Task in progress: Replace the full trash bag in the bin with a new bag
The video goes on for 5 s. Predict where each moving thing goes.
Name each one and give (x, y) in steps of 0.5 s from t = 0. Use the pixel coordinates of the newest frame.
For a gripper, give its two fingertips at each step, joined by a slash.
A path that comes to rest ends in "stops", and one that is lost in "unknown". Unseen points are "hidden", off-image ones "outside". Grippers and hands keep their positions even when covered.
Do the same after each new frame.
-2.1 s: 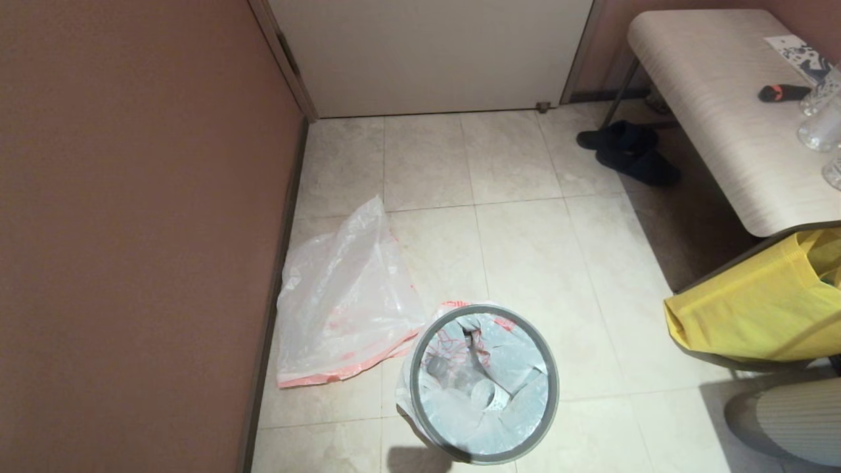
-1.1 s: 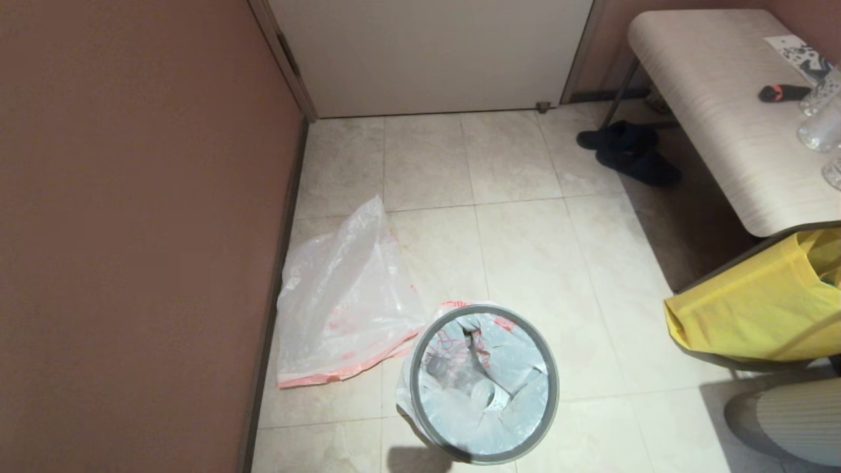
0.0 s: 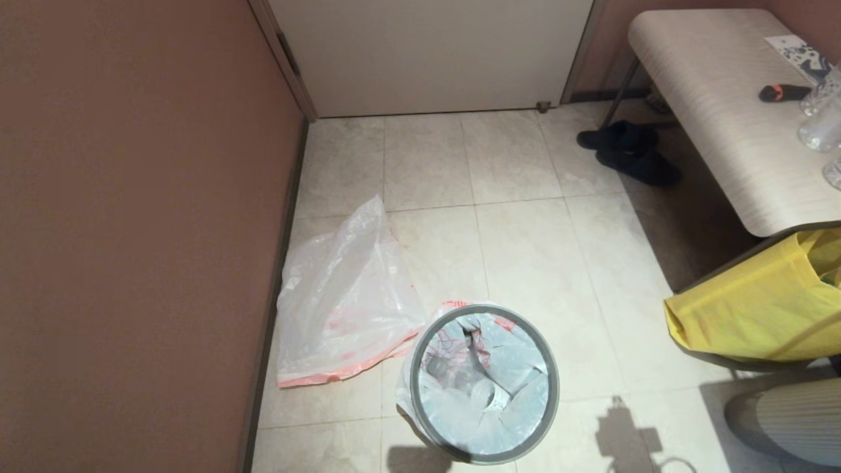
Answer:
gray bin rim ring: (485, 384) (485, 384) (485, 384) (485, 384) (485, 384) (485, 384) (485, 384) (485, 394) (493, 406) (488, 384) (466, 356)
round trash bin: (480, 382) (480, 382) (480, 382) (480, 382) (480, 382) (480, 382) (480, 382) (480, 392) (487, 403) (483, 382) (462, 357)
full white trash bag: (480, 382) (480, 382) (480, 382) (480, 382) (480, 382) (480, 382) (480, 382) (480, 392) (488, 403) (484, 381) (461, 357)
robot's right gripper: outside (736, 269)/(738, 268) (636, 277)/(638, 277) (626, 310)/(627, 310) (613, 360)/(626, 356) (549, 371)/(589, 362) (529, 384)/(578, 372) (542, 381)/(562, 375) (564, 385)/(569, 384) (560, 365)/(565, 364) (525, 332)/(529, 332)

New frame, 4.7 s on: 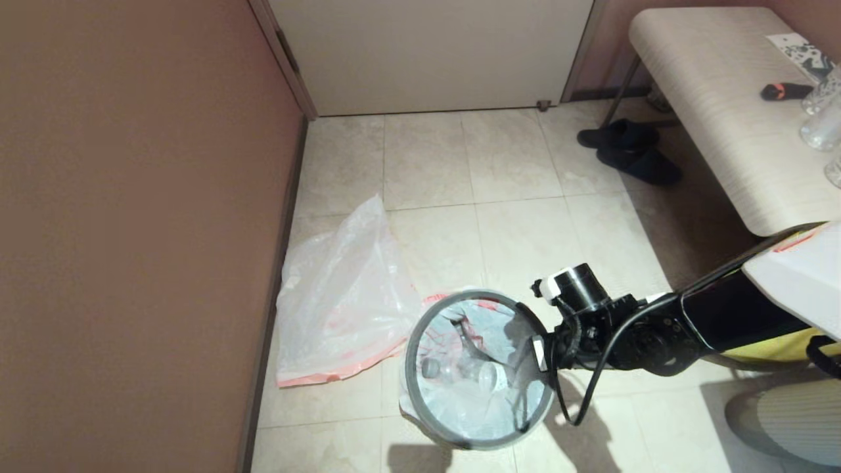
gray bin rim ring: (480, 369) (459, 350) (457, 348) (457, 350) (457, 353) (458, 352) (461, 345) (463, 337) (463, 331) (486, 330) (530, 306)
round trash bin: (476, 368) (455, 352) (453, 351) (453, 353) (453, 355) (454, 355) (458, 351) (461, 344) (467, 343) (493, 349) (493, 349)
full white trash bag: (476, 367) (454, 352) (452, 351) (452, 353) (452, 355) (454, 355) (458, 351) (461, 344) (469, 341) (495, 347) (495, 347)
robot's right gripper: (546, 347)/(551, 346) (523, 334)/(527, 333) (518, 337)/(548, 332) (514, 332)/(549, 326) (525, 337)/(528, 336) (527, 333)/(530, 333) (528, 322)/(531, 321) (536, 320)/(539, 320) (532, 319)/(535, 319) (543, 315)/(546, 315) (579, 299)/(583, 300)

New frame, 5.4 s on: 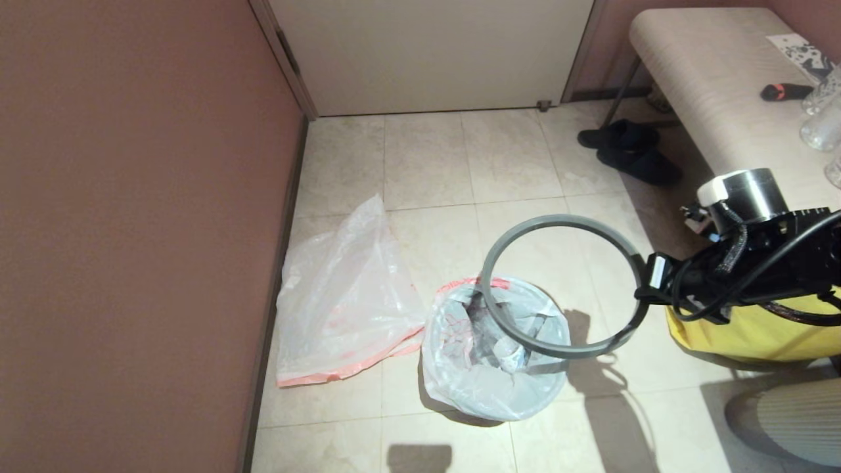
gray bin rim ring: (565, 286) (583, 306) (602, 326) (607, 346) (590, 358) (582, 357) stops
robot's right gripper: (642, 293)/(645, 294) (708, 305)/(712, 307) (690, 319)/(694, 320) (657, 347)/(660, 347) (646, 360)/(669, 363) (665, 361)/(703, 366) (670, 374)/(671, 374) (621, 368)/(622, 368) (590, 367)/(591, 367) (578, 355)/(579, 354) (570, 338)/(573, 338)

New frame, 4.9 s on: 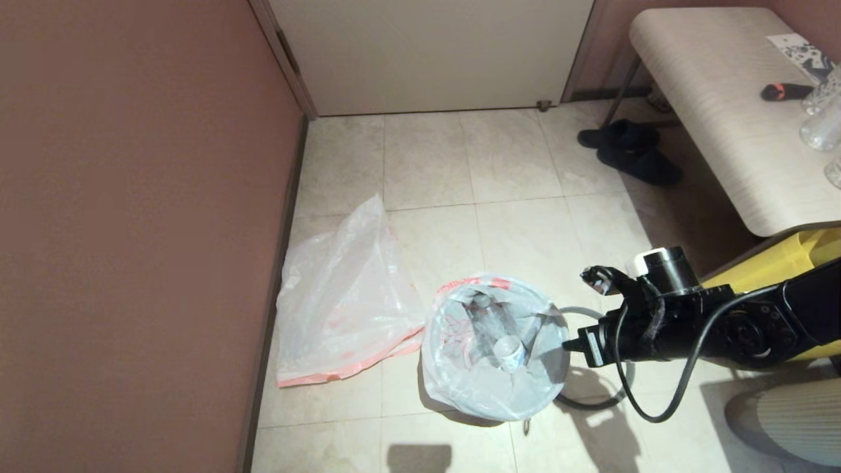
robot's right gripper: (569, 343)/(569, 343) (559, 333)/(581, 333) (575, 338)/(598, 347) (562, 340)/(581, 346) (547, 358)/(564, 357) (550, 351)/(565, 352) (555, 351)/(569, 353) (558, 353)/(571, 354) (559, 354)/(570, 356) (562, 348)/(573, 351) (551, 349)/(562, 352)

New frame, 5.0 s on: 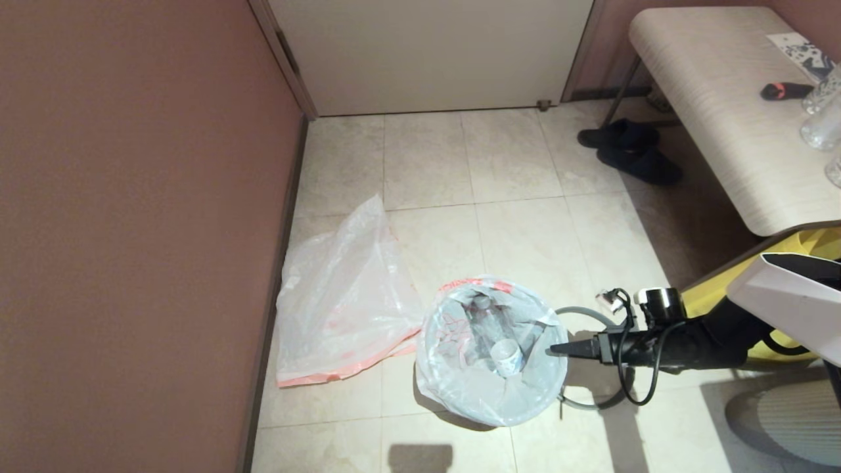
robot's right gripper: (551, 349)/(562, 352) (547, 360)/(553, 366) (570, 352)/(568, 362) (582, 351)/(572, 361) (587, 340)/(580, 350) (585, 341)/(581, 353) (568, 348)/(564, 359) (581, 344)/(573, 356) (574, 346)/(566, 357) stops

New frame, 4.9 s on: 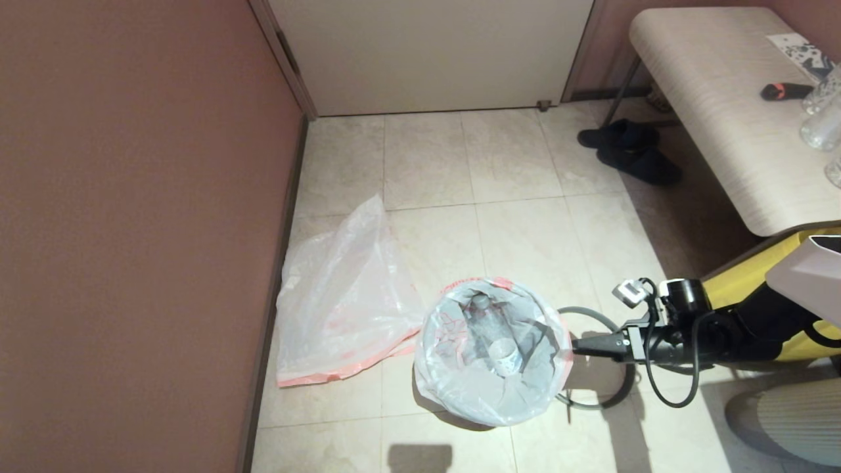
robot's right gripper: (570, 345)/(568, 349) (567, 351)/(566, 352) (562, 353)/(562, 353) (564, 353)/(564, 353) (575, 341)/(575, 341) (589, 339)/(590, 340) (581, 348)/(585, 354) (574, 343)/(579, 347) (563, 346)/(568, 349) (544, 350)/(560, 345) (526, 354)/(549, 343)

